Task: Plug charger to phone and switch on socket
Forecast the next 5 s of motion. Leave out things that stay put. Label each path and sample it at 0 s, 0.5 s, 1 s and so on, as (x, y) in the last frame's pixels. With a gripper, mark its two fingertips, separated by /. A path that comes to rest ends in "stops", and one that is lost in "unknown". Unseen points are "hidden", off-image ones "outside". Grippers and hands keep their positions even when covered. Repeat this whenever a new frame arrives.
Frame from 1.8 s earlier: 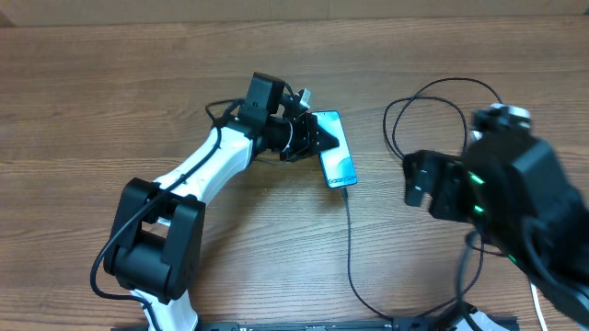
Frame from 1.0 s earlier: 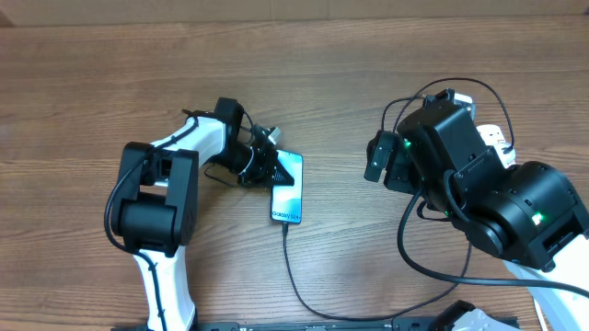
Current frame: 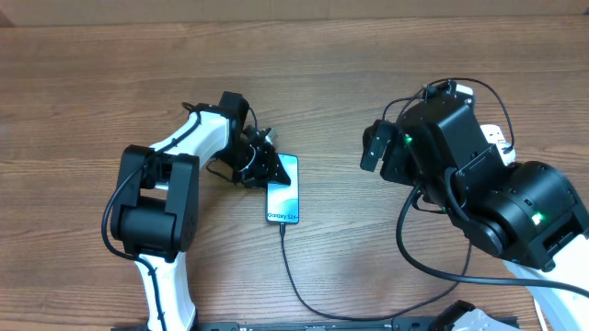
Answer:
robot's left gripper: (270, 185)/(281, 182) (263, 183)/(275, 179) (256, 179)/(271, 176) (215, 169)/(256, 164) (128, 149)/(187, 133) (79, 189)/(143, 160) (82, 186)/(146, 159) (83, 186)/(147, 159) stops
robot's right gripper: (371, 136)/(428, 150) (357, 122)/(413, 137) (364, 126)/(411, 154) (503, 136)/(528, 177) (556, 156)/(556, 156) (527, 162)/(527, 162) (519, 160)/(519, 160) (517, 161)/(517, 161) (511, 168)/(511, 168) (512, 168)/(512, 168) (517, 163)/(517, 163)

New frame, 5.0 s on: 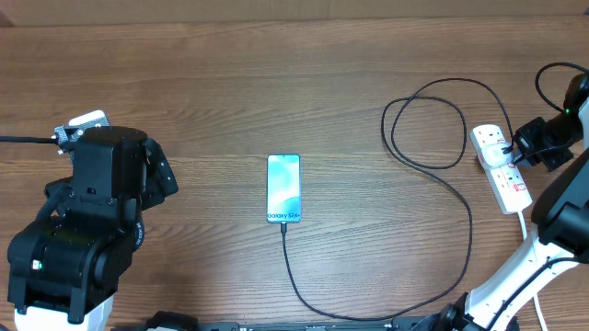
robot's left gripper: (86, 188)/(150, 162) (88, 189)/(151, 163) (91, 189)/(154, 163) (97, 186)/(159, 161) (103, 181)/(163, 158) (113, 174)/(171, 154) (124, 168)/(179, 153) (131, 166)/(185, 154) stops
robot's right gripper: (517, 163)/(517, 163) (510, 168)/(510, 168) (527, 154)/(527, 154) (523, 168)/(570, 214) (529, 186)/(580, 231) (487, 172)/(536, 193) (435, 178)/(482, 169) (425, 184)/(466, 181) stops

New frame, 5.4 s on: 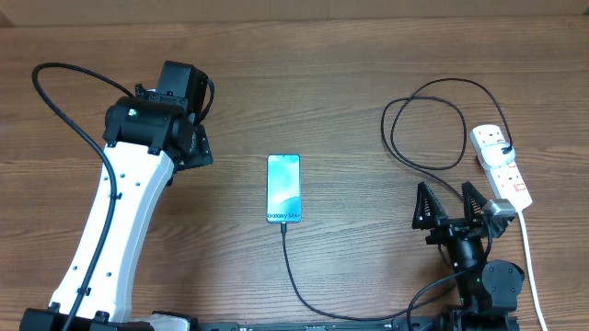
robot's left gripper: (133, 166)/(186, 153) (106, 179)/(166, 157) (76, 211)/(141, 180) (52, 238)/(119, 201) (45, 259)/(112, 222) (89, 220)/(143, 189) (148, 209)/(191, 190) (139, 206)/(180, 187) (140, 204)/(181, 188) (140, 202)/(185, 189) (144, 200)/(192, 192)

